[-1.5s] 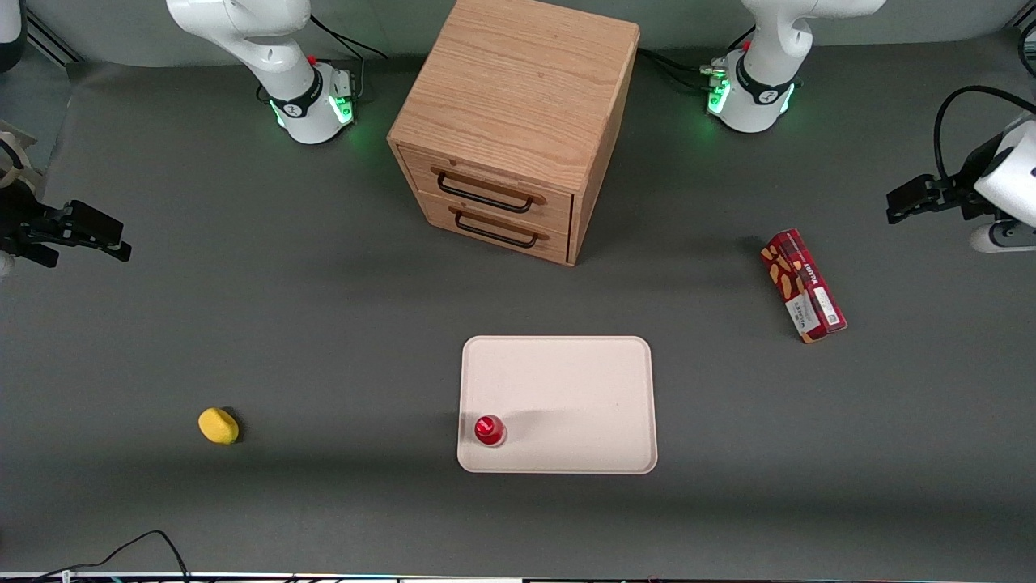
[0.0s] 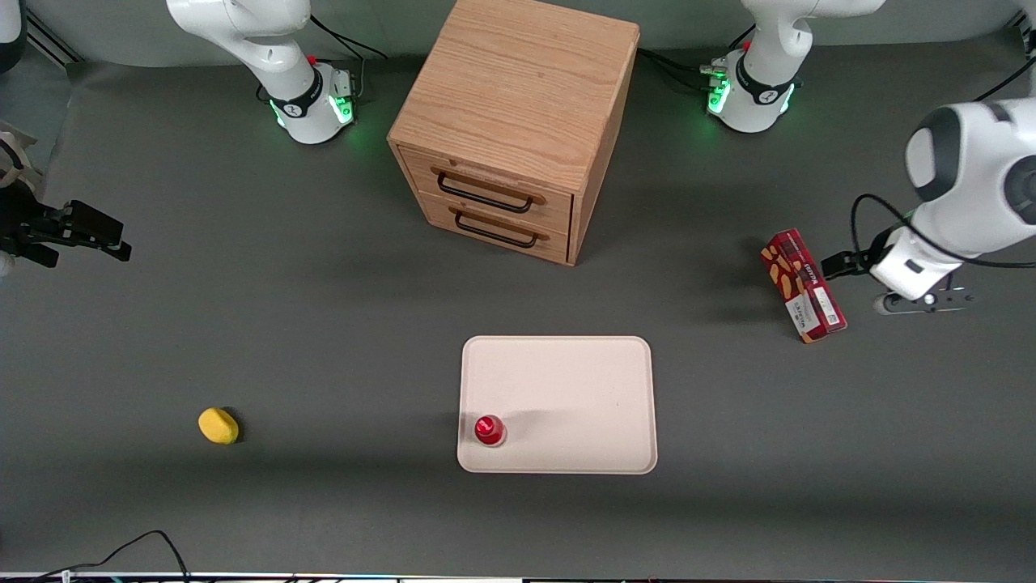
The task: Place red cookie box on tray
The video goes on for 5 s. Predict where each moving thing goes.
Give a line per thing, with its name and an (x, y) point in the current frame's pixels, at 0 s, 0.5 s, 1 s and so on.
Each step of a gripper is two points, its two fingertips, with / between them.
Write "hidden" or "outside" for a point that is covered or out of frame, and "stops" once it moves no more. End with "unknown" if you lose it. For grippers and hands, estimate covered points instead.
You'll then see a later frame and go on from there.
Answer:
red cookie box: (805, 285) (805, 285) (805, 285) (803, 285) (849, 233) (874, 181) (724, 243) (626, 324) (608, 368) (610, 390) (610, 397)
gripper: (829, 275)/(882, 270) (799, 292)/(844, 285) (793, 303)/(831, 296) (804, 301)/(816, 298) (851, 254)/(866, 252) (881, 203)/(899, 202) (717, 269)/(733, 265) (627, 351)/(640, 345) (607, 390)/(620, 386) (614, 411)/(626, 407) (611, 418)/(632, 411)

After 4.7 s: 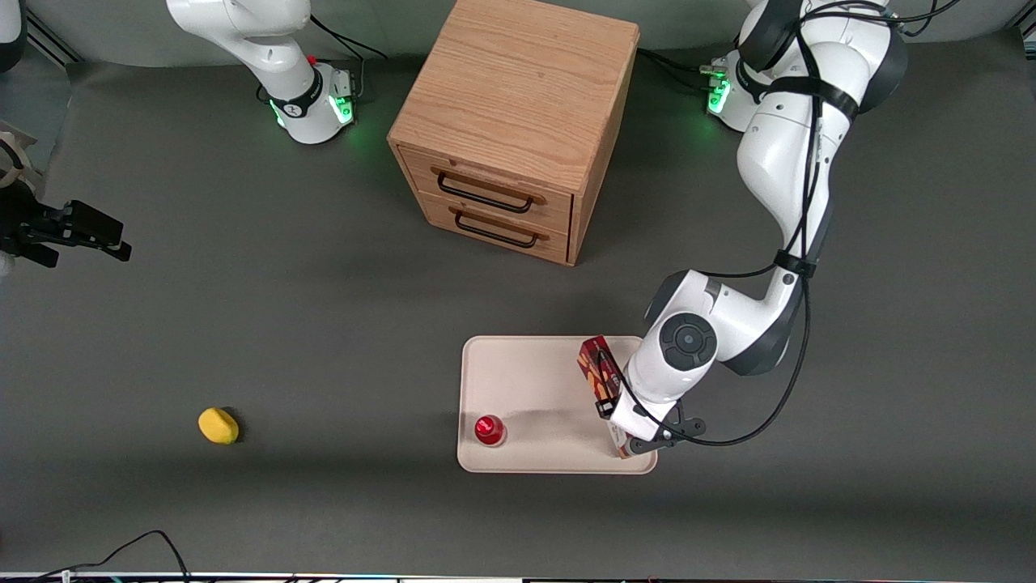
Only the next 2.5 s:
gripper: (616, 415)/(628, 411) (606, 419)/(638, 409) (606, 408)/(650, 393) (633, 352)/(684, 335) (761, 284)/(828, 279) (867, 224)/(937, 226)

